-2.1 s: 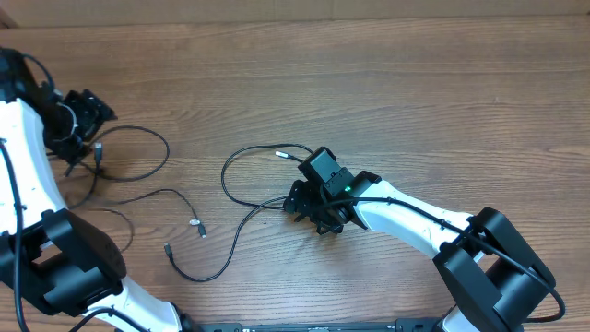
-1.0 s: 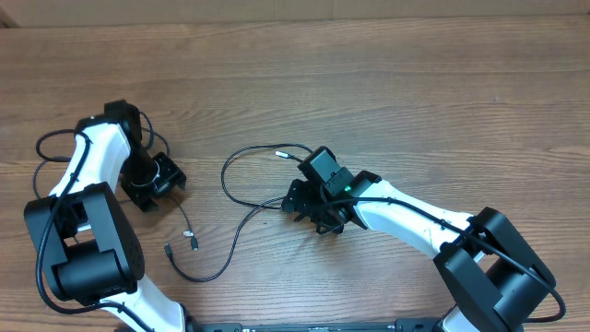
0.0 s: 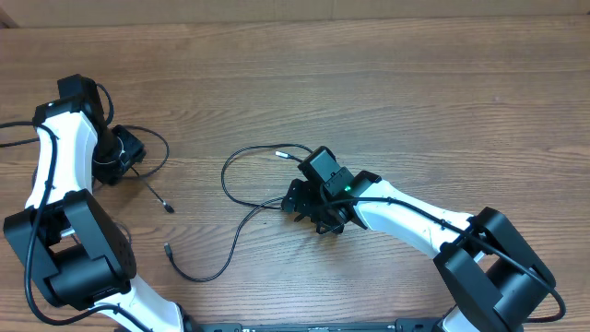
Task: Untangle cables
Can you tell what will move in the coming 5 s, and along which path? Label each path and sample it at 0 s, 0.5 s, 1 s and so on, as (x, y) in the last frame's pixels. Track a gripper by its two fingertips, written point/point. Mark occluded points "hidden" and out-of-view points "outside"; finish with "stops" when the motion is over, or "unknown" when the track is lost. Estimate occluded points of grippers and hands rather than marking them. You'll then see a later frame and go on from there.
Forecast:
robot's left gripper: (123, 179)/(139, 162) (122, 187)/(155, 155) (123, 186)/(155, 154) (123, 186)/(155, 154) (123, 186)/(155, 154) (124, 186)/(156, 154) (124, 186)/(156, 154) (124, 186)/(156, 154) (126, 174)/(156, 142) (99, 192)/(122, 168) (70, 215)/(107, 182)
robot's right gripper: (285, 205)/(318, 220) (285, 205)/(318, 220) (285, 205)/(318, 220) (285, 205)/(318, 220) (288, 206)/(316, 219) (297, 209)/(300, 210) (283, 189)/(322, 202) (287, 185)/(326, 198) stops

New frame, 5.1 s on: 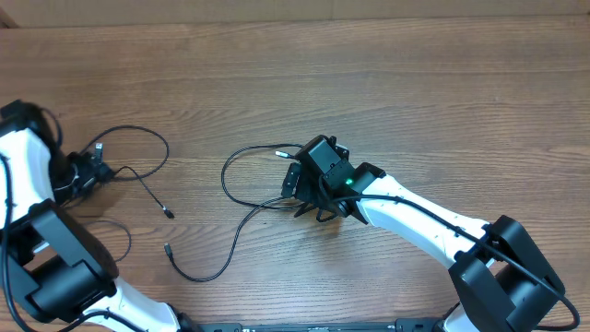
thin black cable with white tag: (114, 203) (114, 203) (114, 204) (113, 205) (113, 206) (114, 207) (108, 210) (100, 212) stops
robot's left gripper: (64, 220)/(100, 186) (91, 226)/(100, 214) (112, 202)/(117, 194) (114, 202)/(131, 174) (131, 182)/(137, 173) (150, 184)/(150, 184) (107, 197)/(110, 194) (78, 244)/(108, 209) (73, 254)/(93, 219) (90, 224)/(92, 219) (90, 223)/(96, 210)

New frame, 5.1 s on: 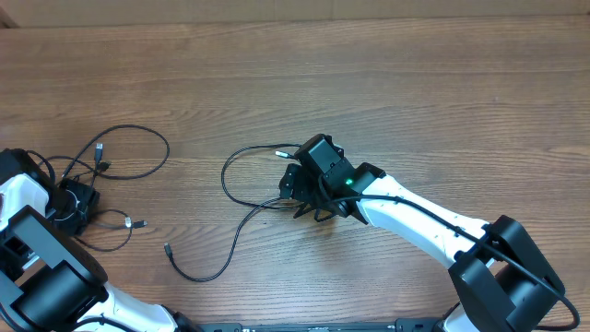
thin black cable with white tag: (96, 211) (95, 210) (88, 192) (74, 167) (78, 171) stops
robot's left gripper: (87, 224)/(96, 205) (83, 224)/(90, 210) (84, 185)/(84, 185) (62, 174)/(72, 151) (73, 179)/(89, 149) (131, 162)/(154, 138) (171, 166)/(199, 150) (198, 173)/(228, 161) (223, 181)/(255, 175) (237, 190)/(268, 189) (236, 201)/(247, 199)
robot's right gripper: (283, 186)/(318, 197) (283, 186)/(318, 197) (284, 185)/(319, 196) (284, 185)/(319, 196) (284, 184)/(320, 196) (285, 182)/(324, 194) (298, 176)/(337, 190) (343, 155)/(378, 177) (366, 153)/(400, 178) (387, 152)/(419, 179) (387, 152)/(419, 179)

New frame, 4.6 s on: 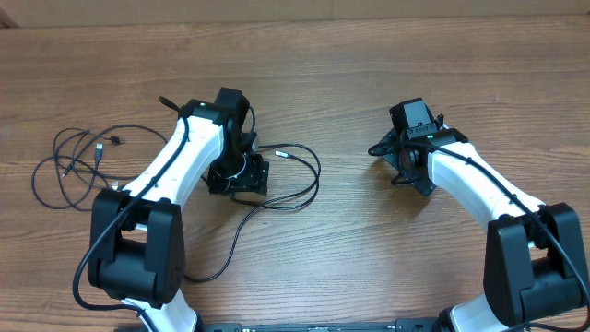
black cable with silver plug: (254, 201) (254, 201) (255, 202) (261, 200) (258, 176) (259, 161) (267, 155) (277, 168) (288, 182) stops
robot's left gripper: (235, 194)/(265, 193) (239, 203)/(244, 203) (236, 216)/(252, 216) (249, 228)/(250, 228) (246, 181)/(247, 181) (248, 160)/(249, 160) (275, 170)/(275, 170) (288, 200)/(290, 201) (254, 187)/(277, 199) (195, 214)/(227, 202) (201, 242)/(226, 228)

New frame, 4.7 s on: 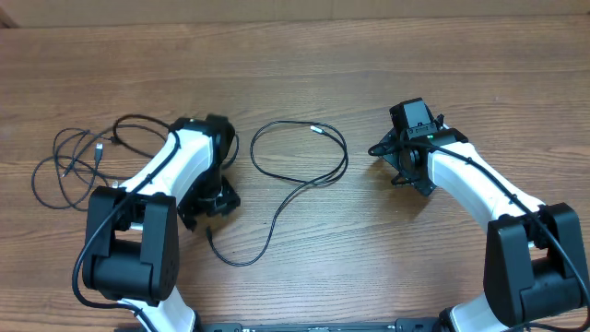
black cable with silver plug: (288, 182) (291, 175) (295, 169) (290, 155) (293, 151) (298, 150) (302, 148) (312, 164) (309, 210) (303, 220) (298, 230)
robot's left gripper: (194, 230)/(222, 216) (212, 238)/(220, 232) (214, 231)/(215, 231) (193, 180)/(193, 179) (192, 176)/(192, 176) (199, 170)/(200, 170) (221, 163)/(221, 163) (227, 130)/(227, 130) (256, 128)/(256, 128) (263, 128)/(282, 132) (243, 160)/(271, 154)
robot's right gripper: (387, 152)/(419, 179) (387, 152)/(419, 179) (387, 152)/(419, 179) (387, 152)/(419, 179) (373, 146)/(404, 174) (317, 135)/(322, 137) (303, 149)/(307, 150) (298, 181)/(302, 183) (271, 212)/(275, 213) (257, 219)/(271, 221) (273, 195)/(298, 198)

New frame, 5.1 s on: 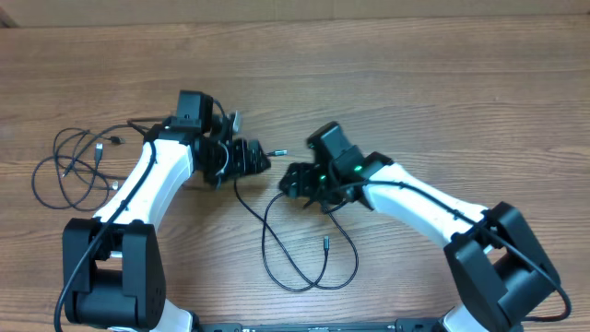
black cable with silver plug: (297, 232) (297, 232) (297, 232) (297, 232) (297, 232) (294, 233) (269, 205) (217, 134) (142, 121) (104, 135) (107, 150)
robot's left gripper: (240, 175)/(269, 167) (250, 220)/(275, 212) (252, 239)/(261, 235) (247, 233)/(258, 228) (253, 234)/(276, 225) (255, 245)/(269, 240) (251, 230)/(251, 229) (187, 136)/(187, 136) (98, 114)/(99, 113) (64, 136)/(69, 133) (70, 145)/(110, 114)
robot's right gripper: (284, 186)/(310, 191) (336, 163)/(372, 180) stops

